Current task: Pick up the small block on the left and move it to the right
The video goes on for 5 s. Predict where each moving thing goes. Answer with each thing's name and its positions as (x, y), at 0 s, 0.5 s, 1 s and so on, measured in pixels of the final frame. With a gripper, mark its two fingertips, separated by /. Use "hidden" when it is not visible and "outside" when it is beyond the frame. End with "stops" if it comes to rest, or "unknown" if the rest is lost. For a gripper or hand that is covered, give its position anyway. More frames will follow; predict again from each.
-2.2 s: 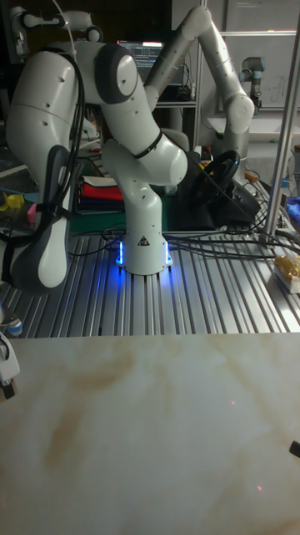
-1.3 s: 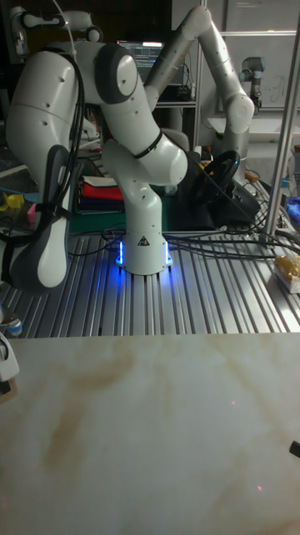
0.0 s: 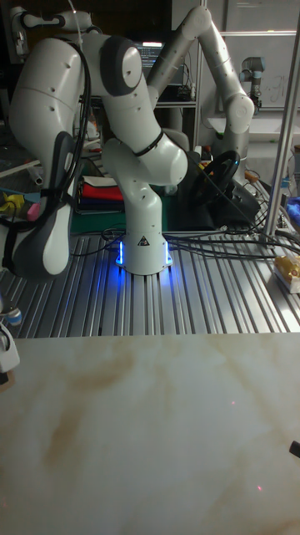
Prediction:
small wooden block: (1, 378) (0, 369) (0, 366) (4, 364) (9, 363) (13, 361) (13, 362) (13, 363) stops
robot gripper: (0, 373)/(4, 383) (0, 364)/(4, 374) (0, 357)/(6, 369) (0, 356)/(12, 367) (1, 354)/(19, 366) (1, 352)/(26, 364) (0, 354)/(27, 365) (0, 355)/(27, 365) (0, 358)/(28, 364) (0, 362)/(28, 363) (0, 364)/(29, 363)

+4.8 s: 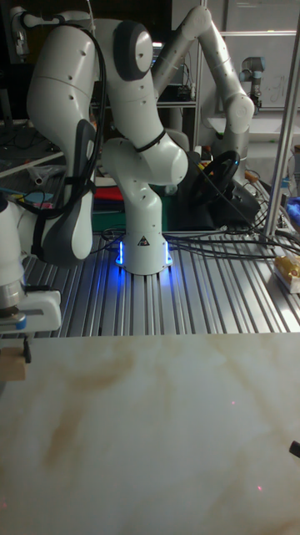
small wooden block: (12, 364) (13, 365) (14, 365) (13, 365) (15, 365) (21, 367) (32, 366) (45, 364) (58, 362) (73, 358) (90, 354)
robot gripper: (0, 363)/(28, 363) (0, 365)/(29, 362) (0, 365)/(30, 362) (0, 364)/(29, 363) (2, 364)/(31, 365) (7, 367)/(37, 366) (17, 367)/(48, 366) (30, 365)/(60, 364) (43, 363)/(73, 362) (58, 359)/(88, 358) (75, 354)/(105, 353)

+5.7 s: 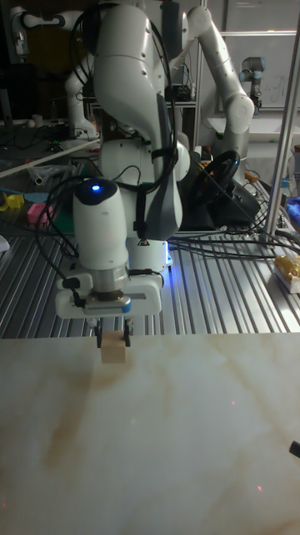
small wooden block: (113, 347) (123, 344) (131, 345) (138, 341) (146, 341) (155, 342) (157, 343) (159, 345) (161, 345) stops
robot gripper: (99, 347)/(128, 346) (109, 344)/(137, 344) (118, 345)/(145, 345) (125, 340)/(152, 341) (133, 340)/(161, 342) (142, 341)/(169, 343) (144, 342)/(171, 345) (146, 344)/(173, 347) (147, 344)/(175, 347) (149, 343)/(176, 346) (149, 343)/(177, 345)

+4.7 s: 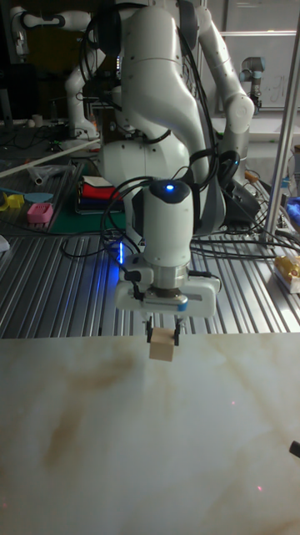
small wooden block: (162, 344) (163, 344) (163, 343) (166, 344) (177, 347) (188, 350) (197, 355) (203, 364) (210, 372) (216, 377) (221, 377)
robot gripper: (149, 343)/(177, 346) (149, 343)/(177, 344) (150, 344)/(177, 343) (152, 345)/(180, 343) (163, 348)/(191, 346) (174, 351)/(202, 350) (183, 356)/(212, 356) (189, 364)/(218, 364) (195, 372)/(225, 373) (200, 377)/(231, 378) (205, 377)/(236, 378)

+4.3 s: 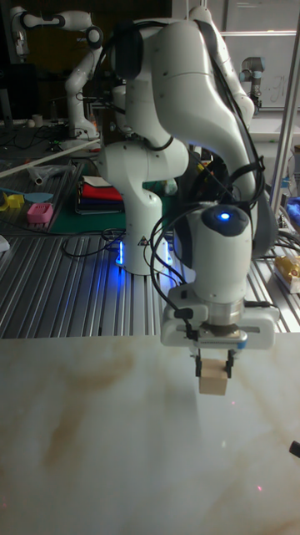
small wooden block: (214, 377) (219, 377) (223, 377) (228, 377) (230, 376) (231, 375) (233, 374) (234, 374) (234, 379) (234, 382) (234, 383)
robot gripper: (198, 377)/(229, 378) (203, 377)/(234, 378) (209, 378)/(239, 378) (214, 378)/(244, 378) (215, 377)/(246, 376) (217, 375)/(247, 375) (218, 375)/(248, 375) (219, 375)/(249, 374) (219, 380)/(249, 380) (219, 383)/(249, 382) (219, 384)/(249, 384)

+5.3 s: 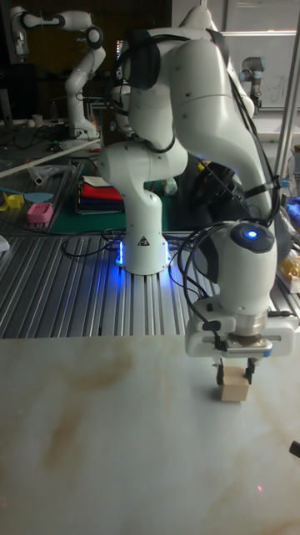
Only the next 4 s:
robot gripper: (219, 385)/(249, 384) (220, 385)/(250, 385) (220, 386)/(250, 386) (220, 386)/(250, 386) (215, 386)/(255, 386) (214, 383)/(258, 384) (216, 379)/(261, 381) (215, 373)/(262, 375) (214, 365)/(261, 367)

